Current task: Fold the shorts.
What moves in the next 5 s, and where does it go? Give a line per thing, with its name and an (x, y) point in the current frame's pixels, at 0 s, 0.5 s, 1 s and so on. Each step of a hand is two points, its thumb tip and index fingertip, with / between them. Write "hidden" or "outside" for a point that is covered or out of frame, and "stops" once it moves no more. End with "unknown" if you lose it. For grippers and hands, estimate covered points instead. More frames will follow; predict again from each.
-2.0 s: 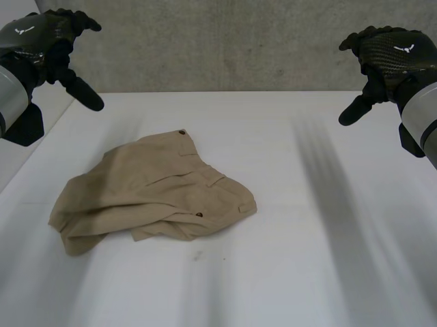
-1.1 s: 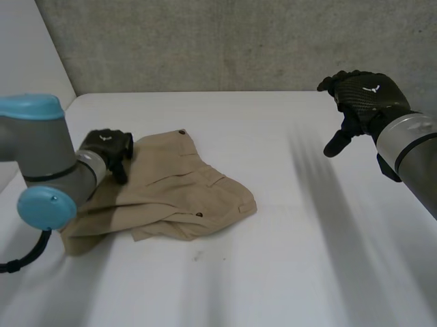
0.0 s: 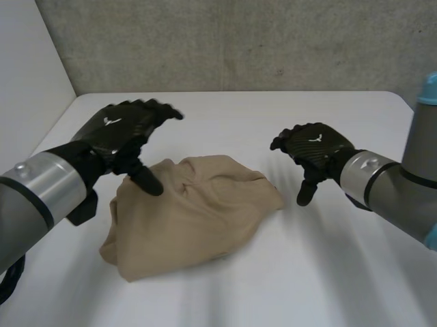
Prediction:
khaki shorts: (184, 214) (185, 212) (166, 97) (152, 122) (158, 207) (164, 234) (161, 213) (158, 192) (231, 126) (258, 187) (267, 206)
left hand: (158, 191)/(182, 117) (144, 196)/(147, 170) (108, 40)/(114, 28) (128, 81)/(135, 60) (156, 178)/(178, 116) (159, 182)/(183, 113) (149, 119)/(159, 79) (139, 56)/(135, 44) (128, 25)/(123, 14) (154, 167)/(156, 155) (184, 196)/(191, 183)
right hand: (301, 202)/(272, 148) (255, 194)/(235, 154) (291, 38)/(281, 26) (282, 118)/(269, 79) (271, 181)/(253, 127) (263, 186)/(240, 134) (250, 187)/(224, 136) (238, 188)/(208, 138) (275, 88)/(263, 60) (303, 230)/(274, 197) (317, 260)/(290, 228)

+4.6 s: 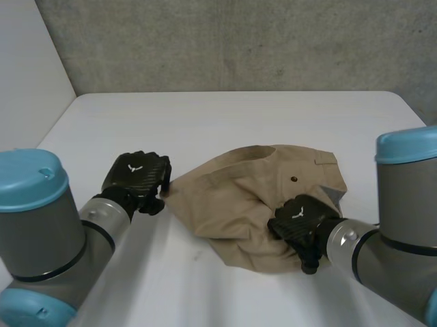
khaki shorts: (262, 205) (269, 206) (276, 208) (271, 176) (250, 95) (237, 57) (263, 188) (263, 190) (261, 191) (241, 183) (217, 173)
left hand: (161, 204)/(165, 192) (190, 194)/(198, 181) (218, 183)/(231, 169) (212, 145)/(225, 133) (152, 64)/(161, 59) (114, 34)/(118, 31) (160, 202)/(163, 185) (152, 206)/(156, 187) (149, 203)/(152, 183) (145, 161)/(146, 135) (140, 111)/(139, 76)
right hand: (309, 270)/(274, 235) (319, 257)/(294, 226) (329, 244)/(314, 217) (334, 196)/(325, 173) (332, 95)/(324, 77) (331, 56)/(319, 34) (331, 262)/(296, 204) (310, 237)/(292, 190) (290, 232)/(276, 198) (299, 195)/(287, 169) (315, 149)/(306, 128)

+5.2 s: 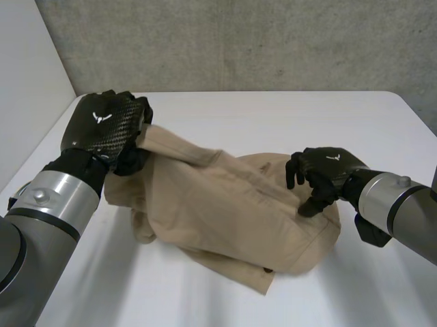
khaki shorts: (224, 206) (218, 207) (213, 146) (229, 164) (241, 180) (237, 182) (232, 184) (230, 186) (230, 186) (231, 186) (234, 179)
left hand: (145, 154)/(146, 128) (139, 154)/(140, 128) (104, 92)/(100, 55) (132, 91)/(130, 63) (154, 98)/(154, 75) (151, 134)/(151, 99) (147, 171)/(147, 123) (141, 180)/(144, 124) (150, 216)/(157, 169) (171, 283)/(181, 253) (158, 245)/(166, 204)
right hand: (302, 212)/(290, 187) (311, 231)/(296, 181) (341, 106)/(333, 72) (326, 104)/(317, 74) (314, 112)/(304, 86) (315, 166)/(300, 132) (316, 220)/(297, 179) (317, 241)/(296, 198) (319, 233)/(301, 201) (322, 221)/(309, 204) (318, 221)/(307, 206)

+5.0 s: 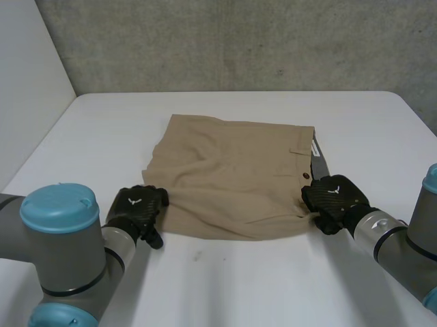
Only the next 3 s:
khaki shorts: (234, 179) (233, 180) (233, 181) (232, 181) (234, 181) (239, 179) (244, 178)
left hand: (158, 245)/(166, 204) (150, 221)/(154, 203) (149, 225)/(154, 207) (149, 229)/(155, 212) (152, 216)/(159, 199) (159, 177)/(166, 160) (167, 137)/(174, 120)
right hand: (318, 221)/(307, 206) (318, 221)/(306, 206) (318, 223)/(307, 208) (319, 225)/(309, 209) (322, 215)/(312, 199) (328, 189)/(318, 172) (335, 163)/(324, 144)

